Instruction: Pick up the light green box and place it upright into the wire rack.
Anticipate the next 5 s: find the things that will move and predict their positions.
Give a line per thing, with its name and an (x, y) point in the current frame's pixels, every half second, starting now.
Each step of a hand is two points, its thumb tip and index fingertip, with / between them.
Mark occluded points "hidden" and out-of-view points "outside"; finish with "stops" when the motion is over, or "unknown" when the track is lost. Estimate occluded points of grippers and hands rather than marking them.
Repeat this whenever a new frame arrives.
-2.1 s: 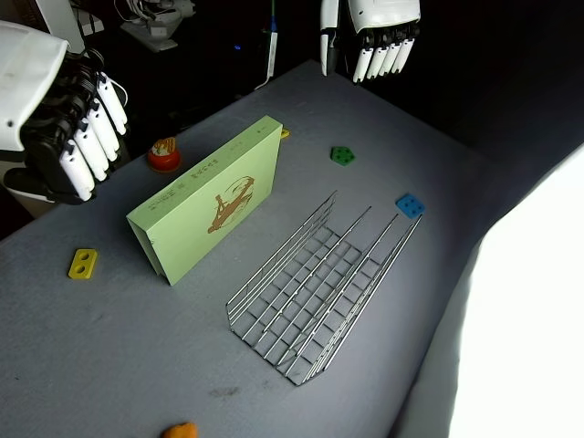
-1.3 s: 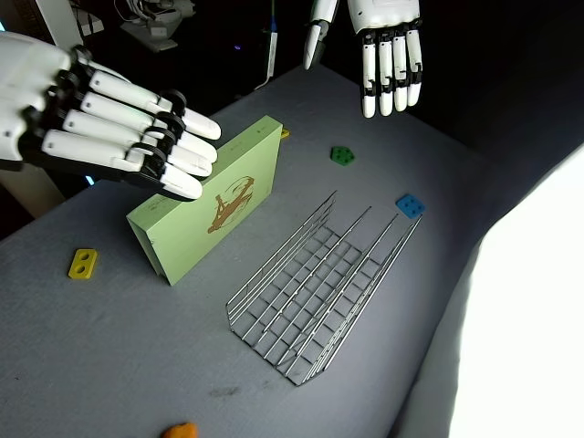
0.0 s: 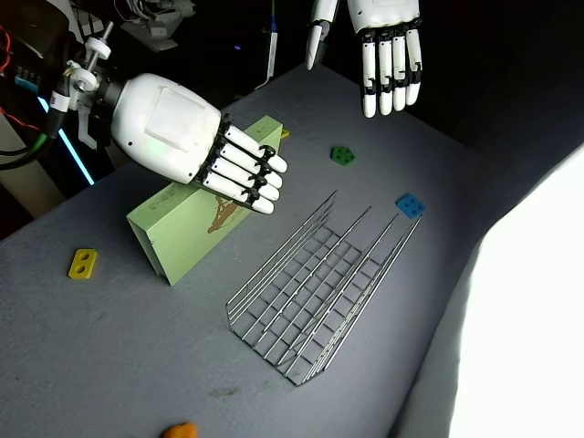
light green box: (211, 196) (211, 196) (211, 196) (211, 196) (211, 196) (212, 197) (213, 199) (219, 191) (227, 178) (240, 171) (257, 175)
left robot hand: (193, 159)/(286, 169) (198, 167)/(287, 178) (199, 168)/(288, 180) (199, 171)/(289, 183) (201, 172)/(291, 184) (208, 175)/(285, 187) (213, 177)/(262, 187) (219, 162)/(256, 172) (226, 136)/(267, 149) (237, 122)/(281, 136) (256, 125)/(300, 138)

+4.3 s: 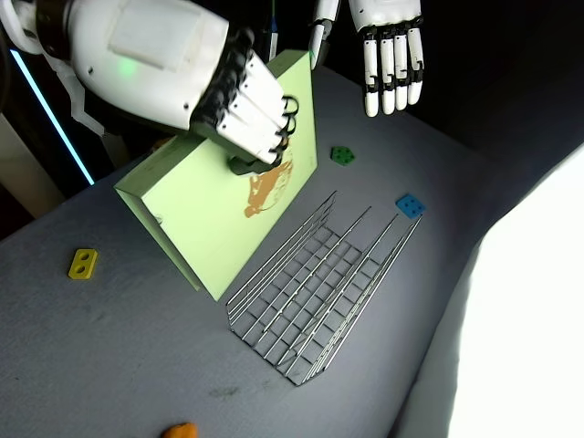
light green box: (233, 170) (250, 173) (268, 177) (282, 184) (287, 196) (302, 221) (302, 232) (302, 243) (302, 247) stops
left robot hand: (230, 120)/(274, 135) (249, 124)/(293, 137) (268, 128)/(312, 140) (283, 135)/(328, 146) (289, 157)/(331, 167) (305, 193)/(342, 205) (306, 207)/(341, 219) (306, 220)/(341, 232) (306, 225)/(340, 237) (306, 225)/(340, 237) (302, 224)/(347, 236)
right robot hand: (312, 69)/(371, 116) (314, 69)/(373, 116) (315, 69)/(374, 116) (317, 69)/(375, 116) (322, 68)/(380, 113) (335, 69)/(394, 112) (329, 69)/(387, 113) (323, 69)/(380, 115) (320, 70)/(375, 115) (317, 70)/(372, 116) (314, 70)/(370, 116)

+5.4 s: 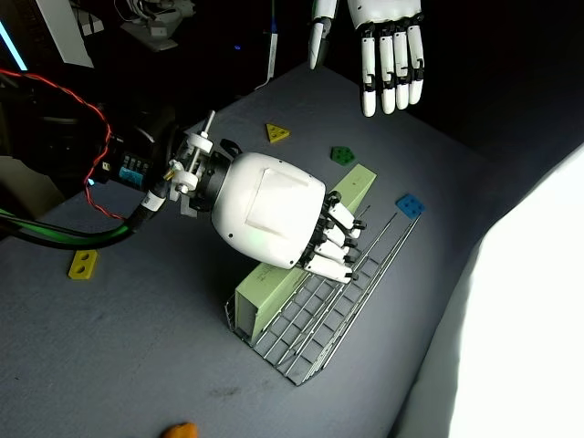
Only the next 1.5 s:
left robot hand: (297, 222)/(357, 235) (306, 164)/(404, 177) (213, 189)/(308, 208) (160, 210)/(240, 230)

